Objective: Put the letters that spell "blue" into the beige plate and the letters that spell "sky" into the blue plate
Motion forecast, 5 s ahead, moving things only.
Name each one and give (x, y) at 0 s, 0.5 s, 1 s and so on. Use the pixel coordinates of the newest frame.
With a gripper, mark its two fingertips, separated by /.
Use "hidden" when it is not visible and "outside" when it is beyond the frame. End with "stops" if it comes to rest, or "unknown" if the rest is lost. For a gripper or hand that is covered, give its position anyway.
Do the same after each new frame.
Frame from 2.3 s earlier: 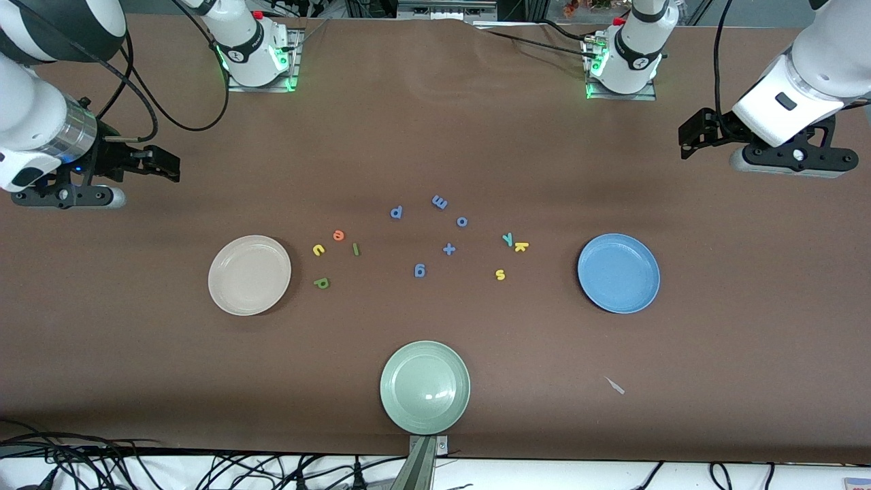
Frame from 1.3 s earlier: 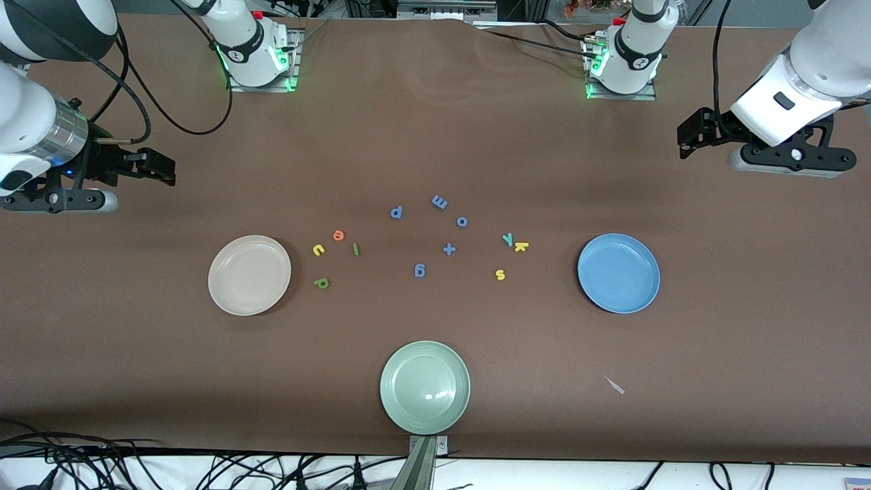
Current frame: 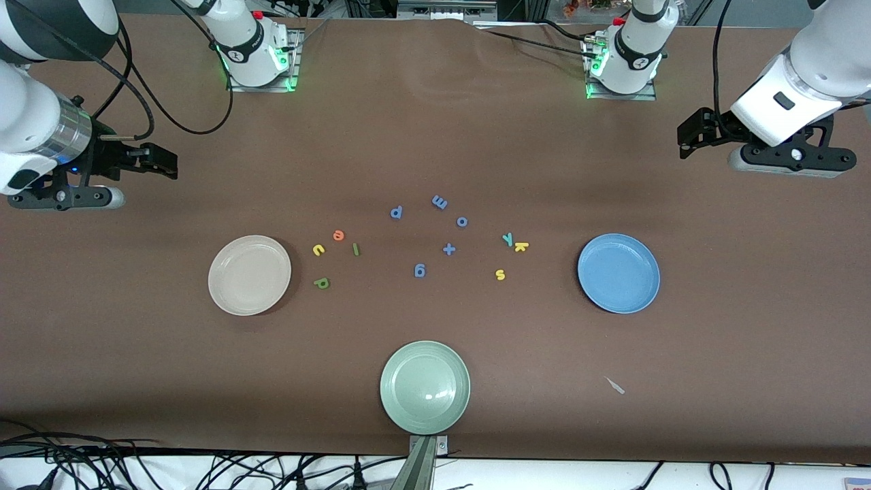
yellow letter u: (318, 249) (318, 249) (318, 249) (318, 249) hidden hidden hidden hidden hidden hidden (274, 260)
robot's left gripper: (683, 153)/(740, 158) (683, 153)/(740, 158) (681, 153)/(737, 158) (646, 170)/(698, 178) (591, 203)/(635, 217) (543, 220)/(573, 248) (528, 235)/(543, 268) (516, 229)/(524, 260) (518, 238)/(522, 256) (519, 243)/(521, 252) (576, 249)/(580, 258)
robot's right gripper: (122, 176)/(174, 175) (131, 177)/(182, 175) (217, 218)/(262, 217) (280, 248)/(318, 253) (300, 250)/(333, 256) (303, 246)/(332, 251) (307, 248)/(329, 252) (313, 250)/(323, 252) (297, 249)/(308, 251) (263, 258)/(277, 259) (271, 253)/(296, 257)

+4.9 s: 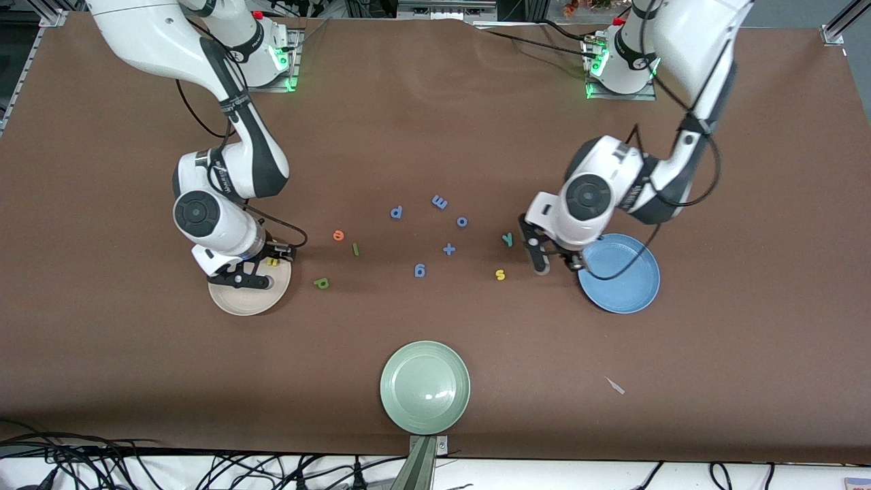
green letter b: (321, 283) (321, 283) hidden hidden hidden hidden hidden (265, 286) stops
robot's left gripper: (562, 246)/(565, 255) (605, 256)/(610, 265) (607, 257)/(618, 274) (559, 237)/(589, 260) (505, 231)/(541, 238) (493, 236)/(527, 237) (499, 238)/(521, 238) (505, 237)/(514, 238) (539, 239)/(550, 240) (602, 257)/(612, 260) (629, 258)/(638, 261)
robot's right gripper: (263, 255)/(289, 258) (298, 260)/(323, 265) (304, 277)/(329, 281) (308, 279)/(330, 284) (313, 281)/(327, 284) (299, 281)/(314, 283) (259, 276)/(276, 277) (269, 267)/(297, 271) (320, 235)/(346, 244) (323, 226)/(347, 234) (326, 226)/(350, 233)

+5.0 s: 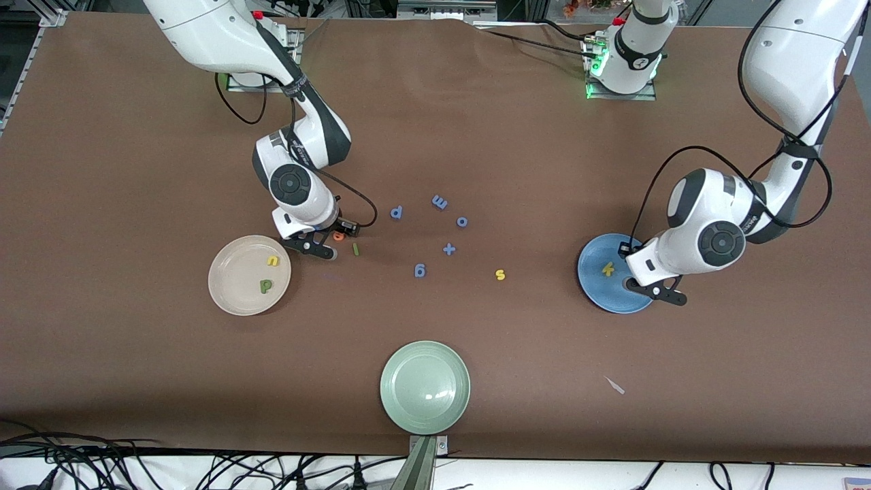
orange letter e: (339, 234) (325, 239) (310, 244) (292, 252) (263, 266) (249, 274) stops
robot's left gripper: (628, 258)/(638, 261) (618, 259)/(648, 271) (544, 256)/(581, 261) (505, 269)/(540, 262) (488, 275)/(521, 265) (484, 276)/(510, 268) (488, 275)/(509, 270) (496, 273)/(504, 271) (508, 270)/(516, 269) (569, 277)/(578, 277) (605, 270)/(613, 272)
robot's right gripper: (326, 226)/(350, 233) (326, 229)/(347, 235) (329, 235)/(338, 237) (279, 247)/(289, 248) (239, 261)/(259, 262) (291, 249)/(315, 254) (344, 241)/(366, 247) (344, 243)/(368, 247) (347, 247)/(367, 248) (354, 249)/(357, 249) (306, 258)/(310, 258)

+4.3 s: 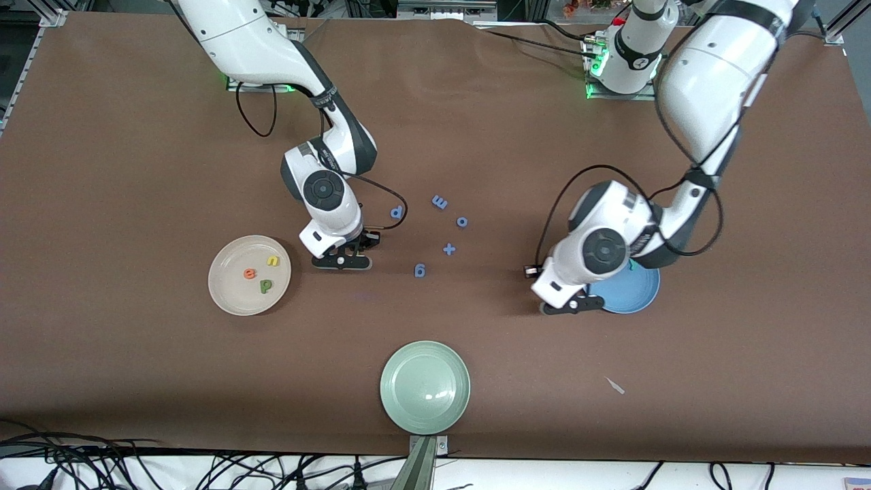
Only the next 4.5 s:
robot's left gripper: (537, 272)/(546, 271) (595, 276)/(604, 277) (608, 261)/(616, 263) (609, 251)/(630, 258) (608, 249)/(644, 261) (643, 223)/(688, 235) (668, 200)/(721, 210) (714, 187)/(770, 191) (716, 177)/(771, 180) (713, 177)/(768, 180)
robot's right gripper: (352, 248)/(363, 248) (341, 251)/(345, 251) (251, 264)/(255, 263) (223, 263)/(249, 262) (201, 257)/(239, 255) (136, 226)/(187, 225) (91, 163)/(143, 163) (90, 140)/(144, 139) (96, 142)/(150, 140) (99, 145)/(154, 144)

